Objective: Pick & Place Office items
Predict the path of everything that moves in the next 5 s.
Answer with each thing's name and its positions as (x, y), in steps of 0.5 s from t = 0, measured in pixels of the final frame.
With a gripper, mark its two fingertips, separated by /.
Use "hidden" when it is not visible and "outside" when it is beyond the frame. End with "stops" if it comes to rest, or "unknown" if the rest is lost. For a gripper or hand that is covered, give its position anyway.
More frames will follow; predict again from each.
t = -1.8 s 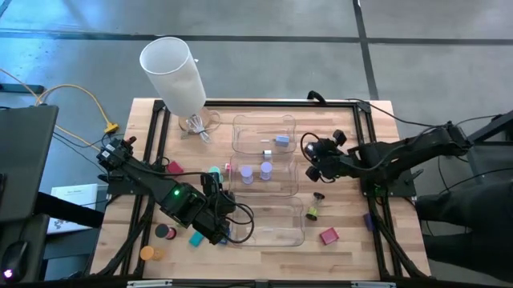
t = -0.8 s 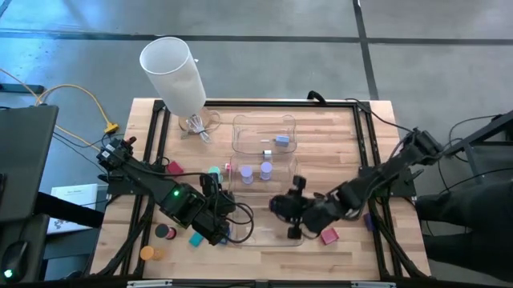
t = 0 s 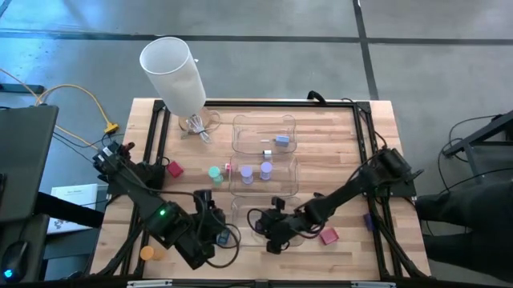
clear plastic tray: (267, 222) (267, 220) (261, 228) (259, 231) stops
blue staple box: (224, 237) (224, 237) hidden hidden hidden hidden hidden (204, 244) stops
robot's left gripper: (223, 211)/(224, 227) (223, 210)/(224, 226) (223, 210)/(224, 226) (223, 210)/(224, 226) (222, 212)/(222, 228) (220, 215)/(220, 231) (216, 207)/(216, 222) (216, 189)/(216, 204) (214, 183)/(215, 198) (217, 175)/(214, 189) (211, 166)/(210, 180)
robot's right gripper: (258, 230)/(259, 223) (259, 232)/(261, 225) (254, 237)/(259, 221) (253, 236)/(256, 220) (258, 240)/(257, 224) (271, 216)/(273, 206) (280, 210)/(282, 202) (296, 194)/(298, 189) (302, 187)/(303, 183) stops

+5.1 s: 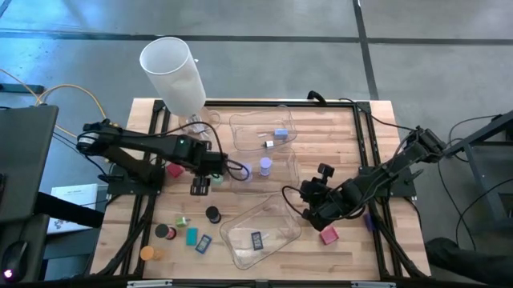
green-capped small bottle: (216, 174) (216, 174) (216, 174) (216, 174) (216, 181) (216, 190) (213, 204) stops
robot's left gripper: (210, 166)/(209, 179) (214, 162)/(213, 175) (215, 166)/(213, 178) (215, 165)/(214, 177) (216, 166)/(215, 178) (216, 168)/(215, 180) (215, 168)/(215, 180) (208, 163)/(216, 174) (202, 173)/(215, 180) (200, 187)/(215, 190) (203, 189)/(218, 191)

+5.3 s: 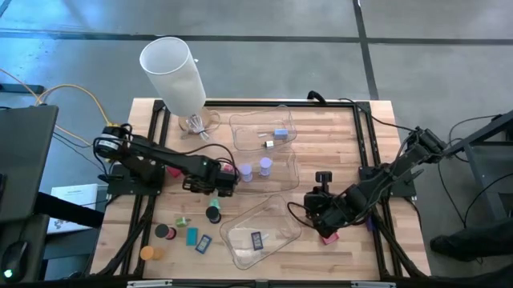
robot's left gripper: (204, 192)/(219, 194) (208, 192)/(222, 194) (209, 195)/(222, 196) (210, 192)/(223, 194) (210, 196)/(222, 199) (210, 196)/(223, 198) (214, 195)/(226, 199) (213, 198)/(224, 204) stops

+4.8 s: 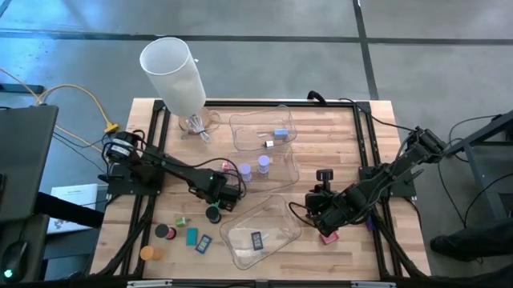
green-capped small bottle: (216, 204) (216, 204) (213, 202) (209, 194) hidden (228, 184) (237, 193) (243, 196) (248, 194) stops
robot's left gripper: (209, 197)/(221, 202) (211, 198)/(219, 202) (212, 195)/(219, 198) (212, 188)/(220, 191) (215, 180)/(219, 186) (232, 189)/(234, 199) (241, 197)/(241, 208) (247, 194)/(247, 205) (251, 192)/(251, 202) (252, 192)/(252, 202) (252, 187)/(252, 204)
robot's right gripper: (310, 193)/(310, 190) (310, 193)/(310, 190) (310, 193)/(310, 190) (309, 193)/(309, 189) (294, 195)/(294, 191) (268, 208)/(267, 193) (253, 209)/(253, 186) (247, 206)/(248, 184) (247, 207)/(245, 186) (247, 203)/(246, 191) (249, 203)/(248, 192)

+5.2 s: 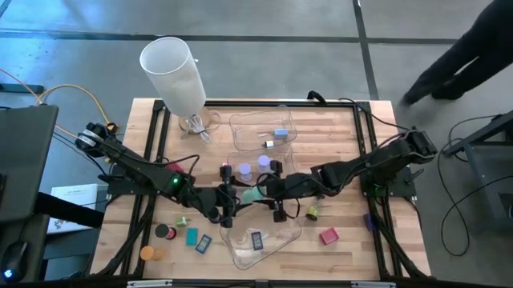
green-capped small bottle: (252, 195) (269, 172) (279, 159) (278, 162) stops
robot's left gripper: (252, 187)/(252, 204) (239, 166)/(242, 181) (226, 157)/(232, 171) (228, 162)/(233, 175) (229, 167)/(233, 181) (229, 167)/(233, 182) (230, 172)/(232, 187) stops
robot's right gripper: (253, 199)/(253, 188) (272, 171)/(276, 162) (276, 161)/(280, 153) (276, 164)/(281, 156) (273, 165)/(279, 155) (273, 164)/(280, 151) (296, 196)/(294, 180) (326, 234)/(321, 220) (324, 238)/(322, 223) (322, 236)/(320, 221) (323, 229)/(324, 214)

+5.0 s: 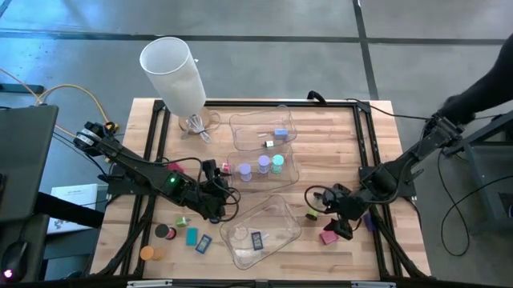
robot's left gripper: (232, 175)/(235, 190) (232, 175)/(235, 190) (232, 175)/(235, 190) (233, 175)/(236, 190) (233, 176)/(238, 191) (233, 178)/(237, 193) (233, 184)/(237, 199) (233, 184)/(237, 199) (234, 185)/(236, 200) (233, 185)/(233, 200) (225, 179)/(227, 194)
robot's right gripper: (323, 229)/(324, 214) (324, 227)/(325, 212) (324, 231)/(327, 212) (332, 240)/(330, 222) (334, 240)/(329, 222) (331, 244)/(325, 226) (331, 245)/(325, 228) (329, 242)/(327, 231) (327, 237)/(327, 226) (307, 204)/(307, 192) (274, 152)/(276, 141)

